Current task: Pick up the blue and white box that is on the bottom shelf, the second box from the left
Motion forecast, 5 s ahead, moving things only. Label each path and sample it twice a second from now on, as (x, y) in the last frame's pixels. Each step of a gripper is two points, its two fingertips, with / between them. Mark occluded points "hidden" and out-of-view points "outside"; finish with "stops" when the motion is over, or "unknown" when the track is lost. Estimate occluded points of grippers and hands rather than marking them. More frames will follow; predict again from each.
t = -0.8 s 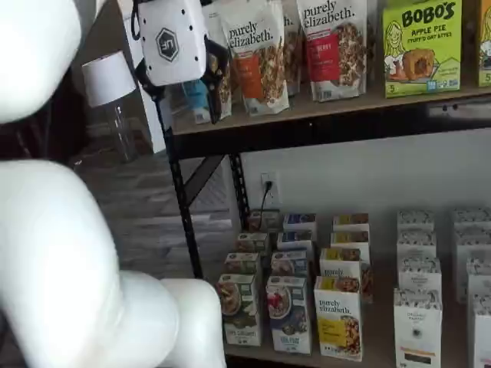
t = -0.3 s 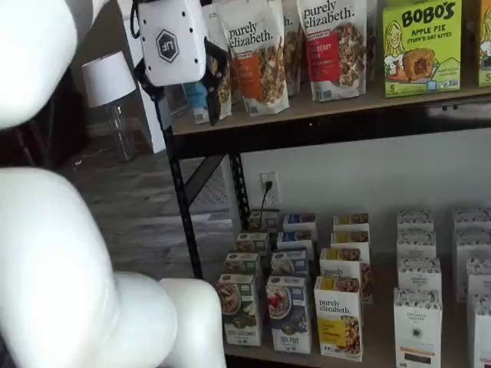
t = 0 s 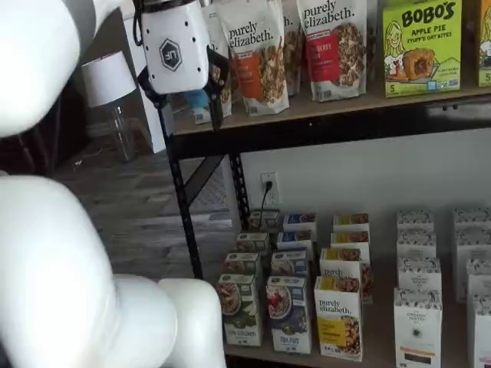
gripper: (171, 127)/(215, 123) (178, 144)/(221, 142) (189, 163)/(230, 161) (199, 180)/(238, 179) (208, 199)/(246, 198) (216, 217)/(252, 215) (224, 235)/(258, 235) (228, 246)/(261, 247) (232, 250)/(264, 251) (237, 256)/(268, 256) (238, 261)/(268, 261)

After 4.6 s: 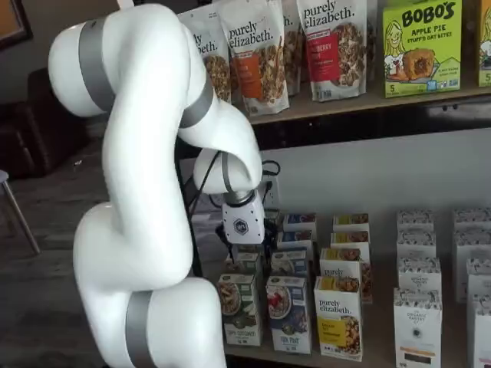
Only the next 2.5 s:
gripper: (238, 257)/(268, 257) (239, 262)/(269, 262) (242, 268)/(271, 267) (248, 275)/(276, 274) (253, 279)/(281, 279) (258, 282)/(286, 282)

